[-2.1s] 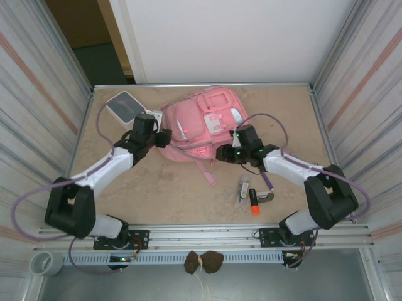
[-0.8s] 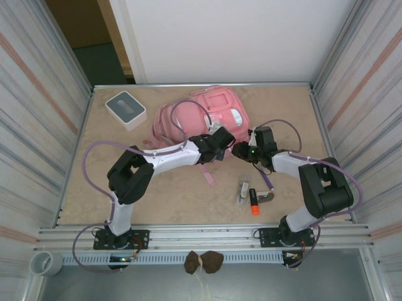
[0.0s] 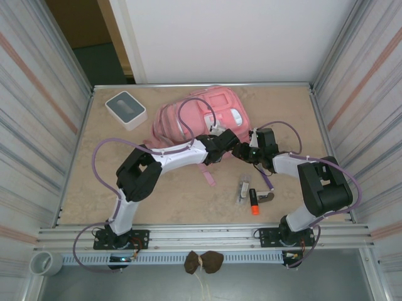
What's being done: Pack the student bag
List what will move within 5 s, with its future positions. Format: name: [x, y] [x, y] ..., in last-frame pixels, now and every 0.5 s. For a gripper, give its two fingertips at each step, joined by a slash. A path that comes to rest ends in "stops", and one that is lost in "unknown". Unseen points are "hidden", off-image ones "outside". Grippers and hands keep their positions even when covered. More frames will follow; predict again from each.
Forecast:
pink backpack: [203, 125] [203, 125] [203, 125] [203, 127] [204, 127] [206, 125] [205, 127] [205, 129] [208, 130] stops
robot's left gripper: [205, 146]/[210, 148] [207, 148]/[209, 149] [207, 150]/[208, 150] [206, 149]/[207, 150] [196, 149]/[197, 150] [181, 149]/[182, 149] [188, 145]/[189, 146] [193, 147]/[194, 148] [187, 150]/[187, 150] [186, 147]/[187, 148] [192, 147]/[193, 147]
robot's right gripper: [232, 151]/[236, 152] [232, 151]/[236, 153] [233, 150]/[239, 152] [233, 151]/[244, 156] [238, 148]/[238, 148] [243, 142]/[244, 142] [233, 134]/[243, 137] [222, 134]/[229, 140] [235, 134]/[235, 134] [235, 125]/[241, 128] [214, 149]/[225, 143]

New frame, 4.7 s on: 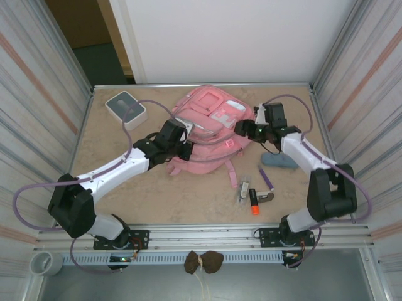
pink backpack: [210, 130] [211, 130] [211, 129] [210, 129] [210, 129] [210, 129] [209, 129] [190, 131] [190, 131] [190, 131] [198, 130]
robot's left gripper: [190, 146]/[191, 147] [193, 147]/[194, 147] [191, 146]/[192, 146] [187, 145]/[188, 145] [188, 145]/[188, 146] [186, 144]/[186, 144] [173, 137]/[174, 137] [173, 147]/[173, 147] [183, 148]/[184, 148] [182, 147]/[183, 147] [167, 142]/[168, 142]
robot's right gripper: [235, 129]/[244, 132] [209, 149]/[220, 141] [211, 145]/[213, 144] [219, 142]/[224, 138] [202, 148]/[209, 137] [208, 142]/[208, 141] [214, 139]/[214, 138] [213, 133]/[216, 128] [205, 144]/[211, 133] [202, 140]/[202, 139] [216, 137]/[216, 137]

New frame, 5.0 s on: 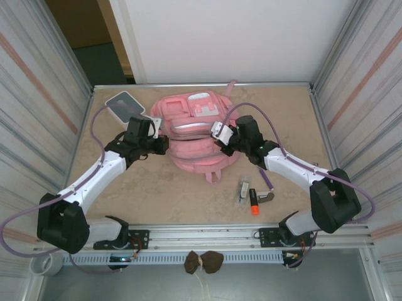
pink backpack: [198, 130] [204, 130] stops
blue glasses case: hidden [280, 160] [280, 160] [280, 160] [280, 160] [280, 160] [280, 160] [280, 160] [278, 157] [277, 155] [269, 150]
robot's left gripper: [167, 142]/[168, 142] [188, 147]/[189, 147] [192, 147]/[193, 147] [172, 137]/[172, 137] [153, 132]/[167, 132] [197, 132]/[211, 145] [212, 132]/[221, 143] [216, 137]/[217, 138] [214, 129]/[215, 130] [213, 129]/[214, 130] [208, 117]/[209, 117]
robot's right gripper: [216, 137]/[216, 137] [218, 140]/[225, 130] [208, 142]/[208, 140] [211, 140]/[211, 140] [205, 141]/[212, 133] [249, 146]/[267, 146] [257, 153]/[275, 157] [271, 161]/[288, 171] [271, 149]/[287, 162] [268, 149]/[283, 159] [268, 152]/[279, 157]

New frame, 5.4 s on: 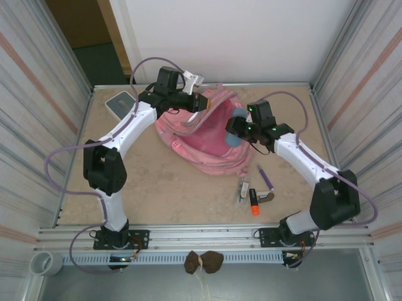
blue glasses case: [236, 127] [208, 120] [208, 118] hidden hidden hidden hidden hidden hidden hidden hidden
clear plastic compass case: [243, 190] [243, 190] [243, 190] [243, 190] [243, 190] [243, 190] [234, 192] [233, 194] [228, 196] [215, 181] [220, 130]
robot's right gripper: [229, 126]/[239, 131] [203, 115]/[213, 124] [204, 121]/[208, 125] [213, 126]/[222, 132] [236, 169]/[255, 172] [235, 181]/[253, 182] [219, 184]/[233, 181] [220, 193]/[238, 186] [222, 196]/[230, 192] [212, 178]/[220, 175] [218, 124]/[224, 129]

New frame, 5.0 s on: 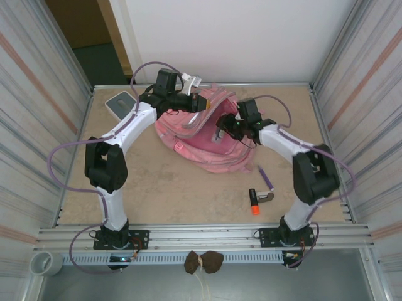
pink backpack: [206, 129] [207, 129] [207, 129] [207, 130] [207, 129] [207, 129] [215, 126] [221, 125] [218, 124] stops
clear plastic compass case: [220, 130] [213, 123] [206, 122] hidden hidden hidden hidden hidden hidden hidden hidden
robot's left gripper: [208, 105]/[209, 105] [208, 105]/[209, 105] [208, 104]/[209, 104] [213, 114]/[214, 114] [193, 120]/[204, 125] [163, 133]/[174, 130] [191, 143]/[200, 142] [187, 132]/[199, 139] [185, 129]/[191, 143] [195, 138]/[195, 150] [197, 141]/[197, 147]
robot's right gripper: [218, 125]/[224, 129] [213, 119]/[218, 124] [208, 118]/[212, 121] [245, 126]/[256, 131] [237, 133]/[252, 135] [229, 140]/[241, 141] [249, 122]/[261, 124] [246, 117]/[260, 118] [241, 138]/[256, 138] [239, 148]/[253, 148] [238, 149]/[252, 149]

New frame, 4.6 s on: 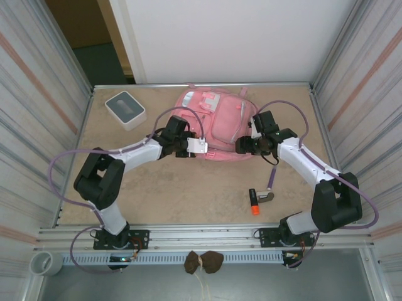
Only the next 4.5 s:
robot's left gripper: [196, 140]/[196, 151] [197, 141]/[197, 144] [198, 140]/[199, 141] [197, 143]/[197, 144] [196, 142]/[196, 143] [195, 141]/[195, 141] [196, 142]/[196, 143] [189, 138]/[191, 148] [212, 144]/[213, 156] [211, 147]/[211, 148]
robot's right gripper: [239, 148]/[253, 148] [237, 148]/[251, 148] [226, 151]/[238, 150] [204, 154]/[212, 153] [204, 147]/[206, 148] [221, 146]/[221, 146] [236, 149]/[236, 149] [237, 151]/[237, 151] [230, 152]/[230, 152] [233, 153]/[233, 153]

